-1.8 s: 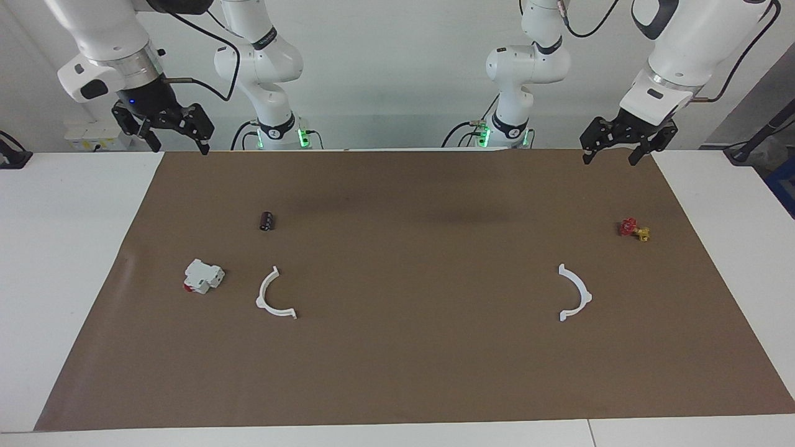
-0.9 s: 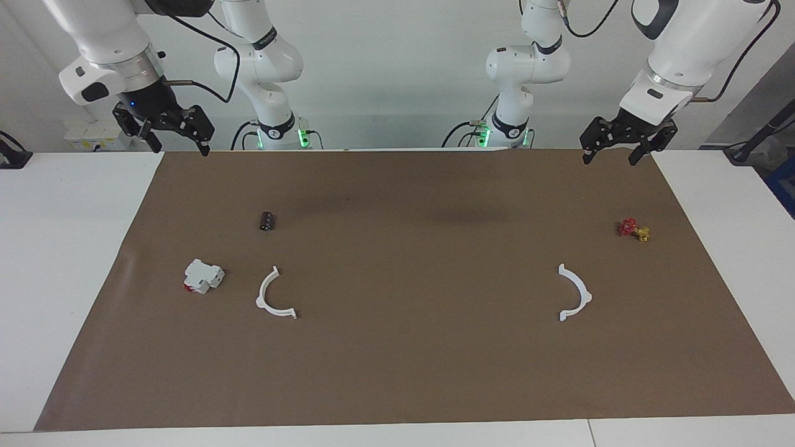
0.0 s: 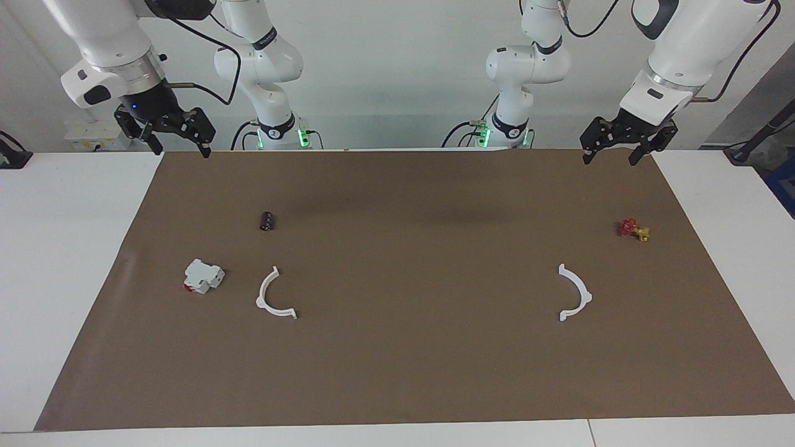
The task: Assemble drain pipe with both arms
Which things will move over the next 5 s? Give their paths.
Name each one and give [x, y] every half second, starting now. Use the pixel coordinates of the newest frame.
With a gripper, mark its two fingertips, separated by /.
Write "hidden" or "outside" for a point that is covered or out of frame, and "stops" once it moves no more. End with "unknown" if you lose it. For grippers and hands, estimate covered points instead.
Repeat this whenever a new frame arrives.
white half-ring pipe clamp: [273, 294] [273, 294] [273, 294] [273, 294] [273, 294] [273, 294] [273, 295] [304, 280] [361, 257] [406, 252] [421, 254]
robot's right gripper: [161, 151]/[206, 154] [175, 207]/[219, 208] [212, 287]/[253, 277] [243, 308]/[277, 291] [247, 313]/[276, 299] [251, 313]/[273, 302] [258, 313]/[266, 309] [308, 278]/[316, 275] [373, 256]/[381, 254] [406, 260]/[413, 259] [408, 260]/[415, 259]

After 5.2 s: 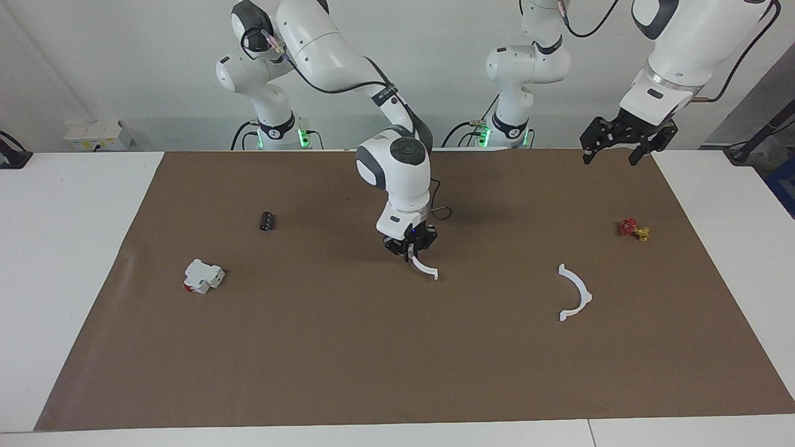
white half-ring pipe clamp: [421, 253] [412, 259] [409, 258] stops
robot's left gripper: [589, 160]/[632, 160] [589, 160]/[632, 160] [589, 160]/[632, 160] [589, 160]/[632, 160] [589, 160]/[632, 160] [587, 159]/[629, 160] [588, 173]/[631, 174] [600, 208]/[641, 210] [593, 259]/[633, 262] [588, 290]/[625, 295] [577, 303]/[611, 310]
robot's right gripper: [406, 261]/[413, 259] [397, 266]/[404, 264] [395, 266]/[401, 265] [393, 266]/[400, 265] [386, 269]/[403, 266] [374, 264]/[408, 258] [308, 258]/[349, 257] [222, 226]/[265, 231] [180, 166]/[226, 170] [176, 154]/[222, 157] [177, 155]/[223, 158]

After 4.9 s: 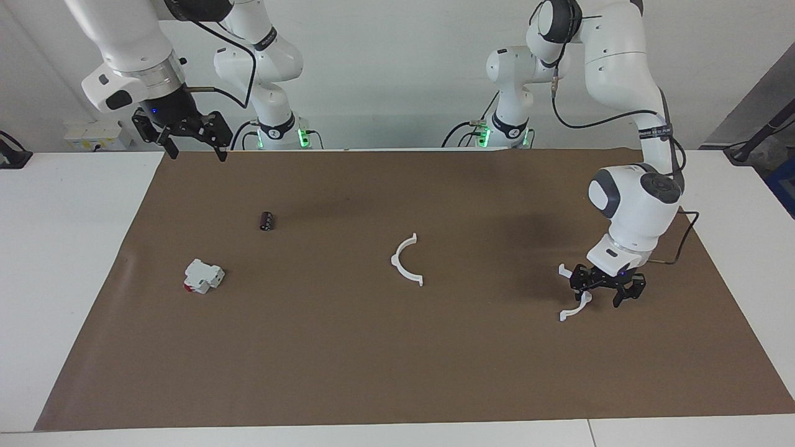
white half-ring pipe clamp: [576, 292] [576, 292] [576, 292] [576, 292] [574, 296] [550, 297] [509, 291] [470, 285] [454, 277] [446, 270] [441, 265]
robot's left gripper: [579, 301]/[613, 307] [575, 305]/[606, 313] [574, 305]/[604, 314] [575, 306]/[602, 314] [581, 309]/[593, 313] [585, 311]/[587, 312] [535, 310]/[537, 311] [478, 299]/[481, 301] [455, 288]/[458, 290] [449, 281]/[452, 282] [446, 279]/[448, 280]
robot's right gripper: [177, 155]/[222, 158] [175, 155]/[220, 158] [175, 155]/[220, 158] [168, 154]/[213, 158] [170, 153]/[215, 157] [170, 151]/[215, 154] [168, 146]/[213, 149] [163, 135]/[209, 137] [163, 135]/[209, 137] [159, 134]/[204, 138] [163, 145]/[207, 149]

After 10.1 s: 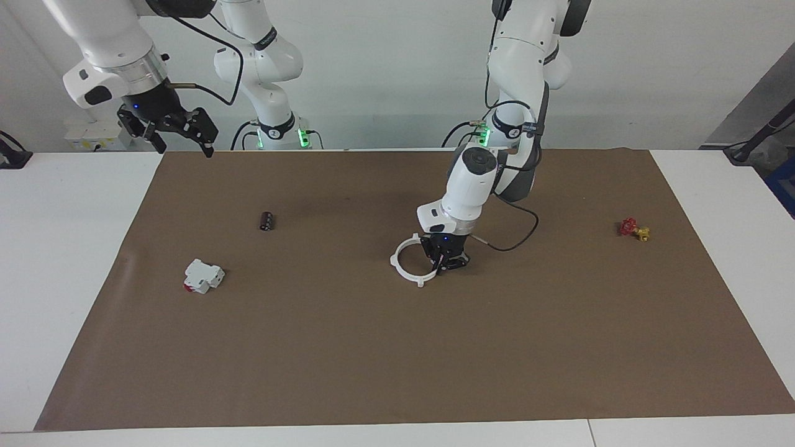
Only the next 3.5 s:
robot's left gripper: [435, 272]/[438, 273] [433, 270]/[442, 276] [426, 265]/[451, 278] [430, 252]/[462, 265] [473, 234]/[507, 243] [524, 222]/[560, 226] [590, 184]/[634, 187] [606, 159]/[651, 161]
robot's right gripper: [164, 150]/[208, 154] [164, 150]/[208, 154] [164, 150]/[208, 154] [161, 150]/[206, 154] [161, 150]/[206, 154] [158, 148]/[202, 153] [159, 150]/[203, 154] [153, 164]/[197, 169]

